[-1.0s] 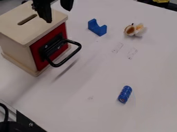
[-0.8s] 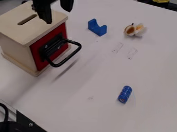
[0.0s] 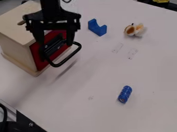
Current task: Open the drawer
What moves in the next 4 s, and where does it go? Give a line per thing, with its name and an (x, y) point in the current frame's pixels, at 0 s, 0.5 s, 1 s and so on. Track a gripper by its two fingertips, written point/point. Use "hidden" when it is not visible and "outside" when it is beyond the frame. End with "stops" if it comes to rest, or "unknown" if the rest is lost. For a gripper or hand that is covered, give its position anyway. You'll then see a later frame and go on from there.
red-fronted wooden drawer: (38, 39) (38, 39) (38, 39) (38, 39) (40, 40) (45, 43) (54, 50) (62, 54) (64, 56)
black robot gripper: (41, 45)/(70, 45) (52, 50)/(75, 56) (60, 53)/(80, 62) (63, 59)/(81, 68) (67, 62)/(77, 68) (74, 65)/(80, 69) (86, 72)/(92, 76) (95, 77)/(101, 81) (94, 76)/(106, 82)

